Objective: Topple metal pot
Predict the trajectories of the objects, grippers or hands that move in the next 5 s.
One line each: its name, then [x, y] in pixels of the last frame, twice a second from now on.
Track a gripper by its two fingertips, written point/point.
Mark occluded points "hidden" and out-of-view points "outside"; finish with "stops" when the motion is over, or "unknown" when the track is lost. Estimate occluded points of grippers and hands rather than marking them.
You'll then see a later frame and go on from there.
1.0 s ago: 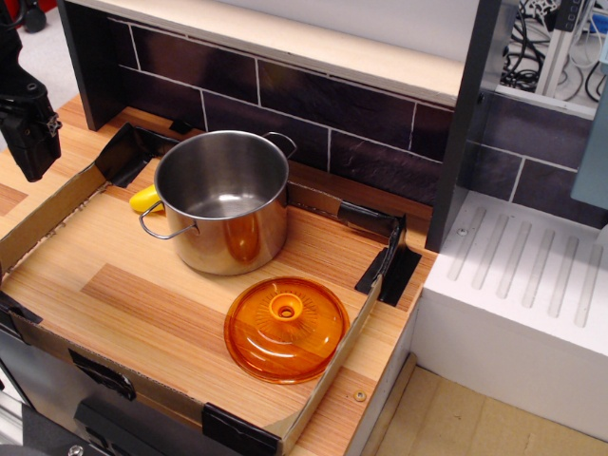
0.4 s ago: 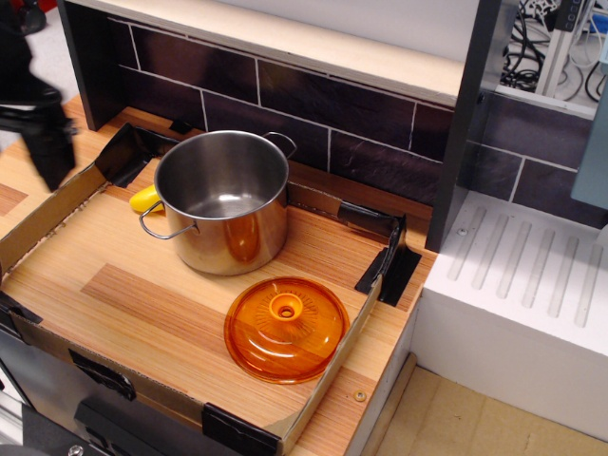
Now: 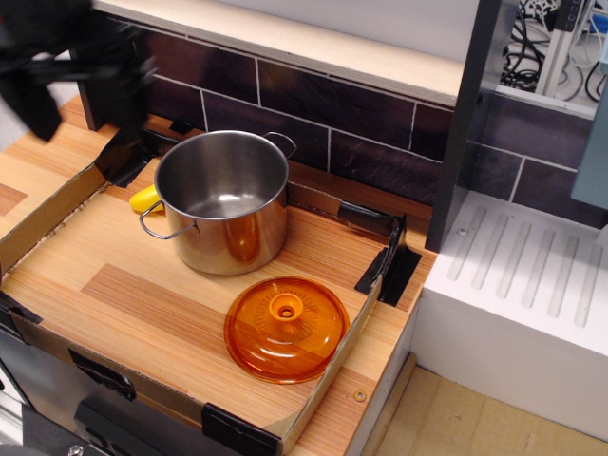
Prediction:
metal pot: [223, 202] [223, 202] [223, 202] [223, 202] [223, 202] [221, 204] [212, 212] [209, 222] [192, 226] [174, 232] [170, 233]
black robot gripper: [47, 140]/[133, 136] [173, 132]/[263, 127] [242, 155]/[326, 156] [242, 166]/[320, 168] [243, 182]/[311, 187] [271, 188]/[297, 190] [263, 188]/[277, 190] [222, 170]/[237, 173] [184, 158]/[199, 158] [166, 163]/[183, 163] [165, 165]/[181, 164]

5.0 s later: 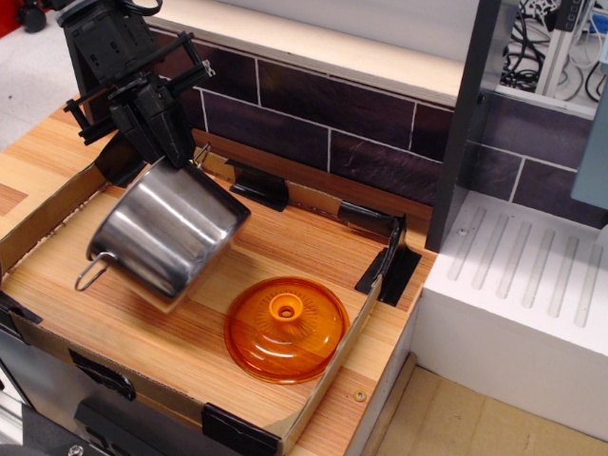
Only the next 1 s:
metal pot: [170, 233] [143, 238] [129, 247]
black robot gripper: [165, 165]/[181, 164] [147, 165]/[170, 162] [128, 163]/[181, 156]

